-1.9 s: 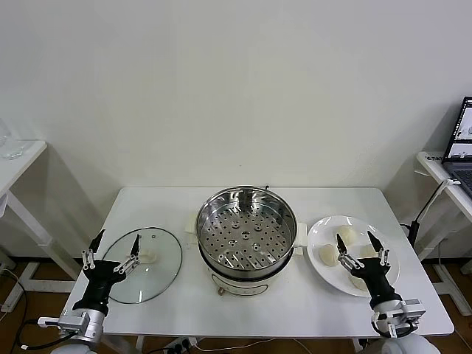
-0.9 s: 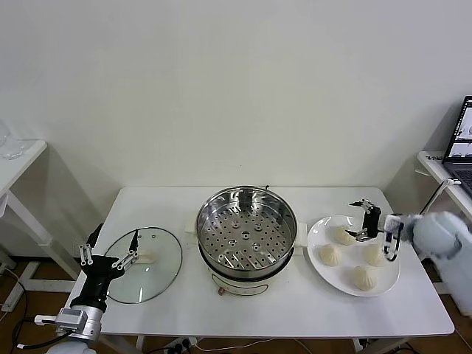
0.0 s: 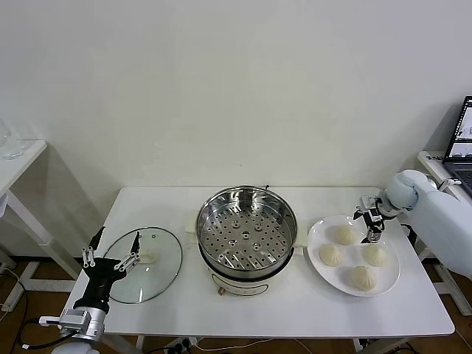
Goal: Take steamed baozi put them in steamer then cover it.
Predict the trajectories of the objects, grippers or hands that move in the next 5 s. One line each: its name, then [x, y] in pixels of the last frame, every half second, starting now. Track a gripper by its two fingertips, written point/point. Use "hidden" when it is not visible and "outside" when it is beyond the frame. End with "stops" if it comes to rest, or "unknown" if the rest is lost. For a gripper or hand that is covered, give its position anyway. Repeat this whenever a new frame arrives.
white baozi: [345, 235] [345, 235] [344, 235] [344, 233] [343, 214] [306, 200] [265, 195] [252, 209] [250, 215] stops
robot's right gripper: [355, 220]/[363, 244] [349, 223]/[356, 246] [345, 223]/[352, 245] [345, 225]/[351, 243] [341, 201]/[351, 220] [291, 181]/[314, 192] [249, 198]/[273, 199] [243, 211]/[266, 211] [241, 213]/[268, 215] [271, 182]/[299, 195] [328, 199]/[346, 224]

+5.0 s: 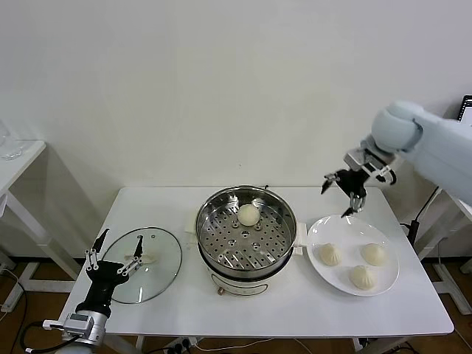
white baozi: [330, 254] [330, 254] [330, 254] [330, 254] [331, 254] [332, 243] [316, 216] [268, 219] [231, 223] [219, 229] [219, 229]
robot's left gripper: [105, 229]/[141, 235] [104, 231]/[140, 237] [105, 232]/[140, 238] [104, 233]/[140, 239] [105, 233]/[140, 239] [106, 232]/[142, 238] [105, 229]/[141, 236] [99, 227]/[135, 233] stops
robot's right gripper: [328, 199]/[346, 224] [333, 226]/[343, 251] [331, 239]/[339, 264] [331, 244]/[338, 268] [332, 245]/[337, 265] [338, 234]/[343, 254] [315, 202]/[321, 224] [260, 203]/[267, 225] [230, 217]/[237, 237] [219, 216]/[226, 240] [267, 194]/[275, 220]

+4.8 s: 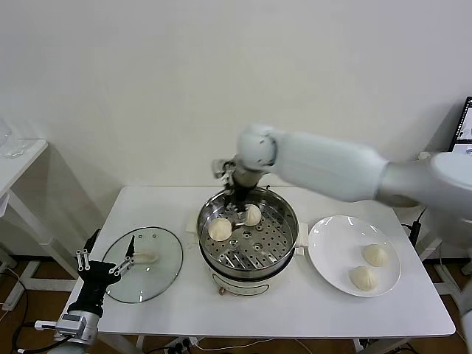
white baozi: [363, 277] [363, 277] [363, 277] [363, 277] [363, 277] [362, 273] [356, 253] [316, 207] [270, 213] [257, 240] [249, 254]
robot's left gripper: [96, 229]/[133, 235] [103, 231]/[139, 238] [103, 232]/[139, 239] [103, 233]/[139, 240] [105, 235]/[141, 242] [105, 234]/[140, 241] [106, 233]/[141, 240] [105, 233]/[141, 240] [102, 232]/[138, 239] stops
robot's right gripper: [235, 202]/[242, 228] [321, 207]/[331, 233] [356, 243]/[368, 270] [359, 256]/[370, 283] [360, 263]/[371, 290] [361, 268]/[369, 287] [356, 242]/[364, 262] [303, 192]/[319, 209] [254, 216]/[277, 222] [243, 246]/[267, 247] [238, 256]/[263, 257]

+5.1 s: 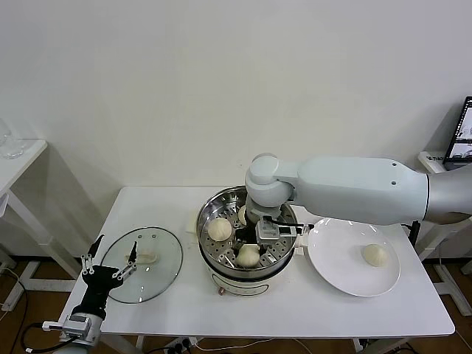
white baozi: [375, 254] [375, 254] [375, 254] [375, 254] [375, 254] [374, 254] [375, 254] [376, 239] [347, 227] [299, 221] [273, 224]
robot's left gripper: [101, 235]/[136, 241] [101, 236]/[136, 242] [105, 233]/[141, 241] [109, 233]/[144, 241] [108, 234]/[143, 241] [109, 234]/[143, 242] [108, 235]/[143, 242] [109, 232]/[144, 240] [111, 228]/[146, 236] [106, 227]/[142, 235] [106, 229]/[141, 237]
robot's right gripper: [238, 257]/[263, 257] [240, 236]/[272, 242] [315, 214]/[341, 236] [366, 230]/[381, 257] [378, 238]/[388, 263] [376, 242]/[384, 267] [376, 245]/[383, 266] [380, 231]/[386, 253] [346, 204]/[353, 228] [298, 206]/[306, 232] [274, 213]/[282, 236]

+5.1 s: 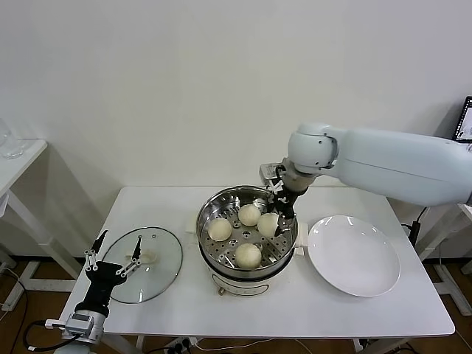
white baozi: [269, 225] [269, 232] stops
robot's left gripper: [105, 230]/[140, 237] [104, 230]/[139, 237] [103, 230]/[139, 238] [105, 230]/[141, 237] [99, 223]/[135, 231] [93, 220]/[130, 226] [92, 224]/[128, 232] [112, 247]/[130, 262] [123, 249]/[133, 265] [128, 239]/[135, 254] [133, 231]/[140, 246]
robot's right gripper: [271, 214]/[279, 237] [270, 222]/[278, 243] [271, 221]/[280, 247] [281, 207]/[288, 234] [290, 178]/[284, 207] [316, 147]/[290, 167] [345, 185]/[313, 192] [354, 207]/[322, 208] [359, 213]/[327, 213] [363, 216]/[331, 215] [366, 217]/[333, 216]

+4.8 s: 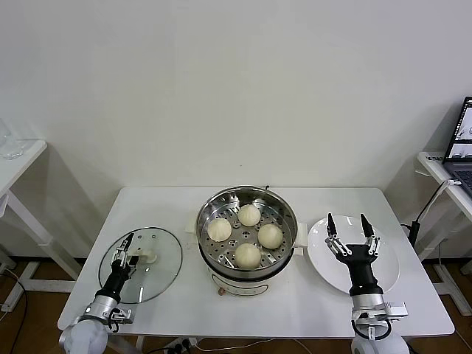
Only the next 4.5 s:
glass lid with white handle: [141, 265] [141, 265] [140, 263] [126, 252] [116, 228] [158, 218] [205, 216] [226, 219] [239, 224] [245, 226]
robot's left gripper: [132, 233]/[139, 249] [136, 232]/[142, 244] [141, 237]/[143, 240] [130, 229]/[131, 231] [107, 198]/[109, 201] [153, 183]/[154, 186] [203, 182]/[204, 186] [223, 183]/[224, 187] [239, 191]/[239, 194] [245, 192]/[245, 196]
robot's right gripper: [365, 217]/[332, 216] [365, 218]/[332, 217] [366, 218]/[333, 217] [366, 216]/[334, 215] [366, 215]/[334, 214] [371, 216]/[338, 214] [372, 218]/[340, 216] [369, 222]/[337, 219] [365, 225]/[333, 222] [363, 227]/[331, 225]

